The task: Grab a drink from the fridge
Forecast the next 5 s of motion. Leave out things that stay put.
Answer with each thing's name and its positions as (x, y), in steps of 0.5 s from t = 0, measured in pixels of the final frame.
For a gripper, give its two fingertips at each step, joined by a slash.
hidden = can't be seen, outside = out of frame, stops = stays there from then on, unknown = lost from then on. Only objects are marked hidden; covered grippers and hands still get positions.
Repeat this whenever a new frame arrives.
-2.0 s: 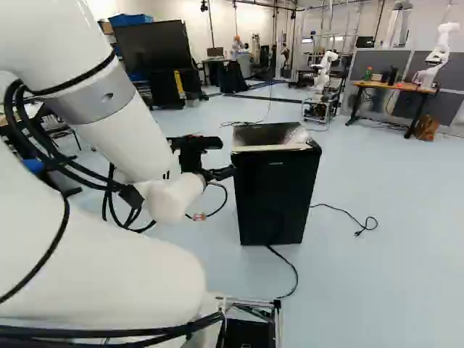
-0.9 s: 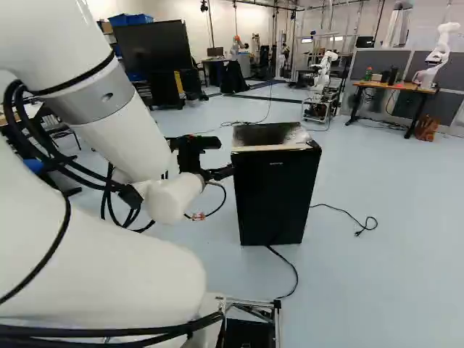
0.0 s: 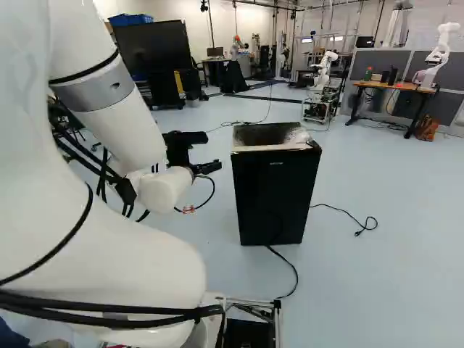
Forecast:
robot's right gripper: (185, 162)/(217, 161) (182, 157)/(213, 158) (179, 153)/(209, 155) (178, 152)/(207, 156) (181, 153)/(209, 159) (186, 152)/(212, 160) (196, 151)/(219, 161) (205, 155)/(224, 166) (207, 160)/(226, 170) (209, 163)/(227, 173) (213, 161)/(230, 172)

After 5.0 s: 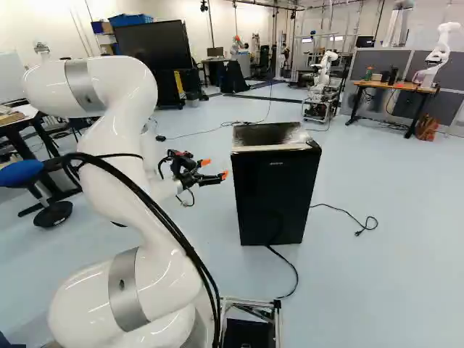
robot's right gripper: (213, 161)/(230, 172) (217, 161)/(234, 172) (221, 161)/(238, 172) (224, 160)/(240, 172) (225, 159)/(242, 170) (227, 158)/(244, 170) (230, 153)/(246, 166) (233, 153)/(249, 166) (233, 155)/(249, 168) (235, 155)/(250, 169) (238, 161)/(253, 175)

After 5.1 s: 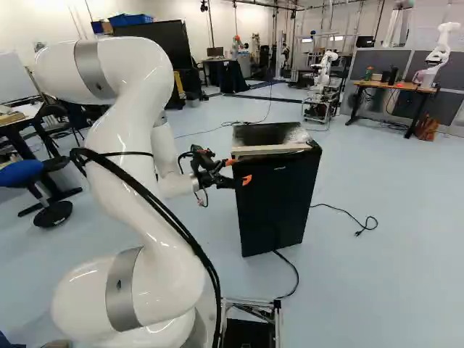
black mini fridge door: (275, 201) (277, 205) (280, 211) (286, 216) (291, 219) (294, 220) (294, 220) (294, 220) (295, 221) (300, 223) (310, 225)
robot's right gripper: (239, 162)/(253, 177) (242, 172)/(256, 189) (250, 185)/(264, 204) (257, 197)/(271, 218) (258, 197)/(272, 219) (259, 190)/(274, 215) (268, 187)/(279, 214) (279, 189)/(286, 219) (291, 194)/(292, 226) (303, 194)/(300, 226) (316, 191)/(310, 223)

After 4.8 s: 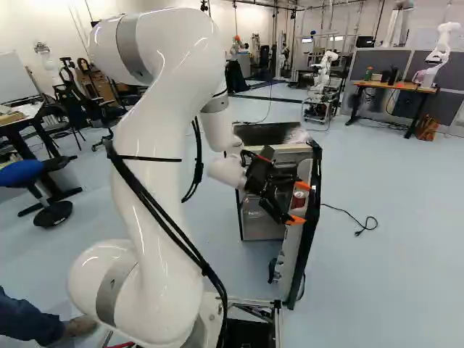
black mini fridge door: (304, 224) (318, 227) (331, 228) (344, 227) (350, 226) stops
robot's right gripper: (311, 192)/(306, 224) (325, 189)/(318, 221) (340, 186)/(330, 217) (354, 183)/(342, 213) (361, 183)/(348, 213) (356, 185)/(346, 217) (342, 175)/(345, 207) (328, 167)/(342, 196) (320, 162)/(341, 187) (306, 160)/(332, 179) (288, 159)/(317, 174)

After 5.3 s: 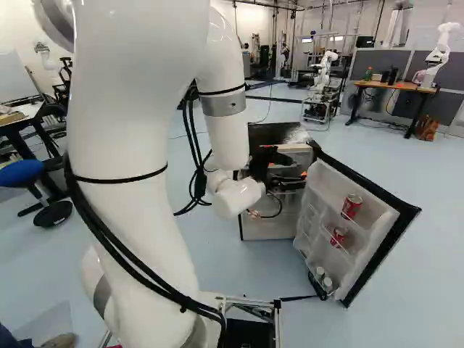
robot's right gripper: (277, 162)/(307, 174) (259, 166)/(288, 173) (247, 172)/(276, 176) (247, 177)/(275, 182) (246, 181)/(273, 185) (246, 183)/(272, 187) (246, 182)/(272, 187) (248, 182)/(273, 186) (252, 184)/(276, 188) (255, 186)/(278, 190) (257, 185)/(279, 188)

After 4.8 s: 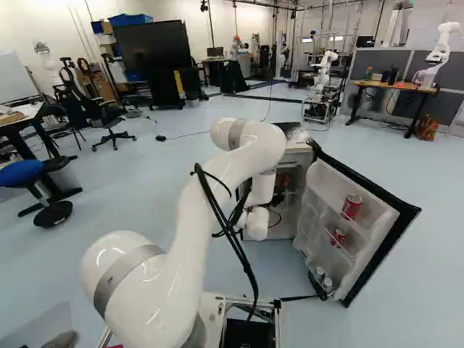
robot's right gripper: (256, 186)/(279, 189) (259, 183)/(281, 186) (262, 181)/(284, 184) (264, 181)/(286, 184) (266, 182)/(287, 184) (266, 181)/(287, 182) (266, 179)/(287, 180) (268, 178)/(288, 178) (269, 179)/(289, 179) (275, 177)/(283, 178) (276, 174)/(283, 175)

